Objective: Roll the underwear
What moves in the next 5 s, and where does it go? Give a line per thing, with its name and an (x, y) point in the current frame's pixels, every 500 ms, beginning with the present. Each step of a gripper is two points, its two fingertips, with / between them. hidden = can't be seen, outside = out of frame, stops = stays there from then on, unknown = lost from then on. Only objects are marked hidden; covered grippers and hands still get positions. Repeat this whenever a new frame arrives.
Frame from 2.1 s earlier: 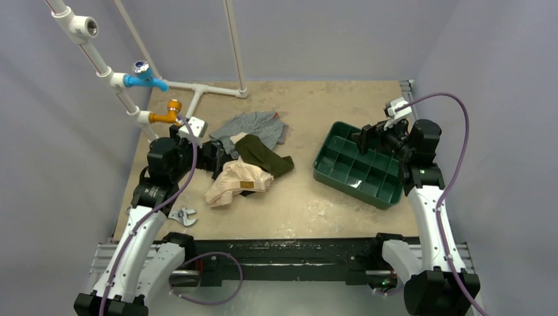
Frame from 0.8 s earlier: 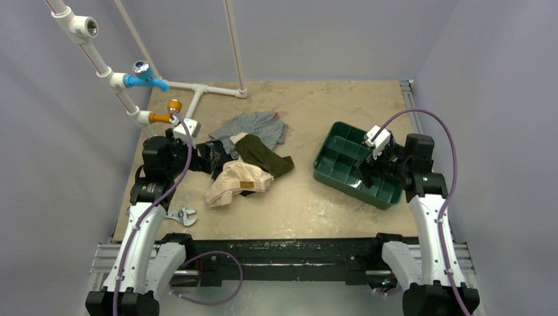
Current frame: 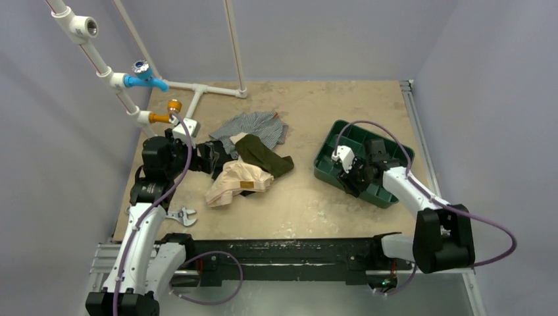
green compartment tray: (364, 163) (371, 144) (368, 123) stops
beige underwear: (238, 182) (238, 182) (238, 182) (238, 182) (238, 182) (239, 182) (265, 186) (300, 196) stops
olive green underwear: (262, 155) (262, 155) (262, 155) (262, 155) (262, 155) (262, 155) (265, 156) (268, 157) (259, 152) (250, 146) (242, 140)
grey striped underwear: (251, 132) (251, 132) (251, 132) (251, 132) (251, 132) (251, 132) (251, 132) (250, 131) (246, 127) (241, 123) (237, 119)
black underwear: (229, 168) (229, 168) (229, 168) (229, 168) (229, 168) (229, 168) (230, 169) (230, 169) (224, 164) (218, 159) (212, 154)
robot's left gripper: (194, 146)/(218, 154) (193, 146)/(217, 154) (193, 147)/(217, 155) (203, 150)/(226, 161) (225, 149)/(241, 168) (236, 173)/(236, 173) (270, 147)/(270, 147) (276, 146)/(286, 162) (258, 147)/(269, 161) (260, 152)/(271, 165) (246, 154)/(253, 162)
robot's right gripper: (346, 190)/(352, 181) (341, 155)/(343, 154) (336, 124)/(337, 124) (334, 126)/(341, 126) (330, 121)/(349, 114) (335, 136)/(354, 126) (339, 140)/(359, 130) (345, 139)/(366, 130) (334, 158)/(350, 146) (318, 184)/(327, 167) (319, 184)/(328, 166)

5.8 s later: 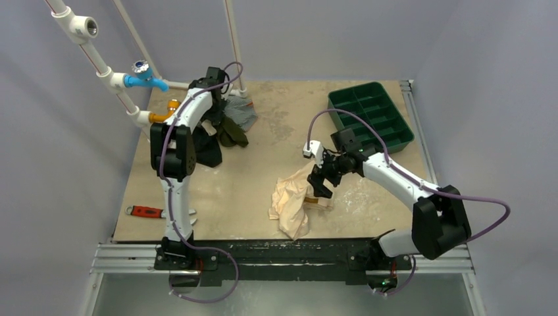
beige underwear: (300, 196) (299, 197) (298, 190) (299, 187) (299, 187) (299, 186) (296, 183) (299, 175) (301, 173) stops
robot's left gripper: (204, 120)/(213, 124) (206, 125)/(225, 132) (221, 140)/(239, 152) (238, 151)/(253, 168) (225, 148)/(241, 162) (222, 148)/(238, 163) (224, 155)/(238, 171) (250, 163)/(260, 181) (271, 170)/(281, 190) (286, 178)/(292, 196) (285, 183)/(287, 193)
robot's right gripper: (314, 195)/(321, 176) (314, 191)/(316, 186) (305, 168)/(306, 168) (311, 177)/(317, 160) (310, 230)/(307, 212) (305, 220)/(305, 210) (303, 191)/(303, 191) (309, 163)/(309, 163) (306, 154)/(306, 154) stops

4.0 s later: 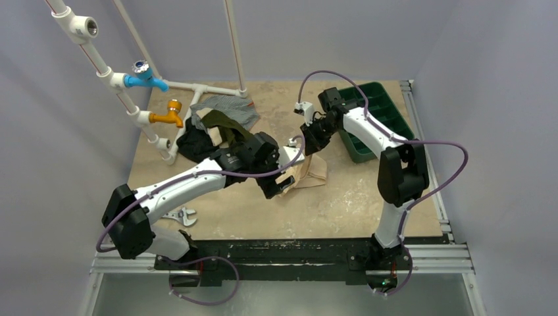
beige underwear: (301, 173) (301, 170) (301, 169) (298, 166) (296, 161) (292, 153) (267, 166) (256, 173) (257, 172) stops
robot's left gripper: (271, 171)/(281, 191) (286, 179)/(292, 197) (285, 183)/(287, 192) (286, 182)/(286, 182) (265, 145)/(265, 145) (264, 138)/(264, 138) (261, 130)/(261, 130) (256, 146)/(256, 146) (261, 142)/(261, 142) stops
robot's right gripper: (306, 154)/(306, 154) (306, 155)/(306, 155) (307, 154)/(307, 154) (308, 158)/(308, 158) (316, 140)/(316, 140) (321, 133)/(321, 132) (321, 143)/(321, 141) (296, 179)/(296, 170) (275, 181)/(276, 171) (269, 185)/(270, 176) (273, 185)/(273, 183)

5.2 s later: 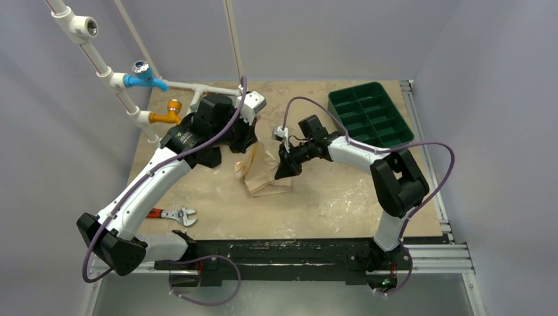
beige underwear: (262, 171) (270, 162) (279, 154) (284, 150) (285, 105) (288, 144) (291, 170) (292, 169) (292, 169) stops
robot's left gripper: (257, 139)/(257, 139) (255, 140)/(255, 140) (250, 124)/(250, 124) (252, 117)/(252, 117) (254, 86)/(254, 86) (255, 183)/(258, 190) (259, 173)/(265, 190) (303, 194)/(303, 211) (314, 200)/(315, 215) (317, 208)/(316, 222) (312, 217)/(311, 230)
robot's right gripper: (275, 178)/(275, 178) (297, 142)/(297, 142) (320, 151)/(320, 151) (318, 132)/(318, 132) (328, 100)/(328, 100) (322, 199)/(324, 184) (325, 156)/(334, 143) (321, 148)/(330, 141) stops

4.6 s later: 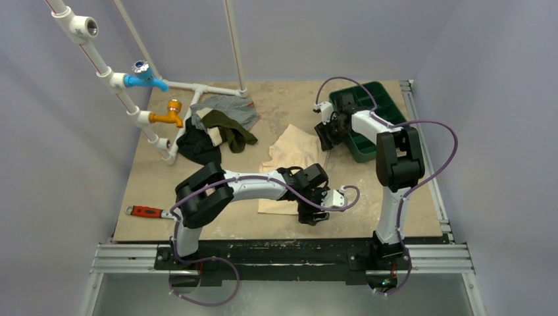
robot's left gripper: (316, 212)/(315, 225) (312, 217)/(311, 230) (312, 216)/(312, 234) (285, 178)/(289, 194) (269, 198)/(274, 211) (271, 193)/(277, 205) (280, 149)/(289, 155) (296, 141)/(305, 139) (297, 137)/(307, 133) (293, 138)/(305, 134) (290, 138)/(303, 136)
robot's right gripper: (323, 149)/(331, 144) (324, 147)/(331, 142) (324, 141)/(333, 134) (307, 121)/(315, 113) (288, 133)/(297, 125) (284, 131)/(293, 123) (300, 112)/(311, 103) (308, 143)/(317, 137) (311, 146)/(319, 141) (313, 153)/(322, 149) (315, 153)/(324, 148)

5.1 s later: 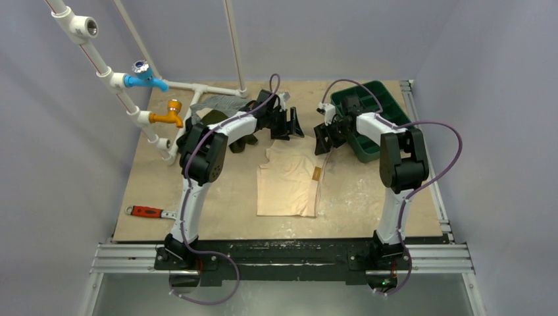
robot's left gripper: (290, 139)/(303, 136) (290, 133)/(305, 132) (276, 146)/(290, 148) (268, 171)/(282, 172) (266, 173)/(281, 175) (269, 175)/(283, 178) (269, 159)/(282, 163) (241, 147)/(256, 159) (235, 151)/(250, 163) (234, 152)/(249, 164) (231, 154)/(246, 168)
robot's right gripper: (316, 153)/(325, 148) (318, 152)/(326, 145) (315, 161)/(321, 153) (309, 163)/(315, 158) (312, 164)/(319, 158) (314, 168)/(320, 161) (317, 177)/(322, 165) (316, 211)/(316, 196) (317, 214)/(317, 201) (317, 217)/(316, 206) (317, 215)/(317, 211)

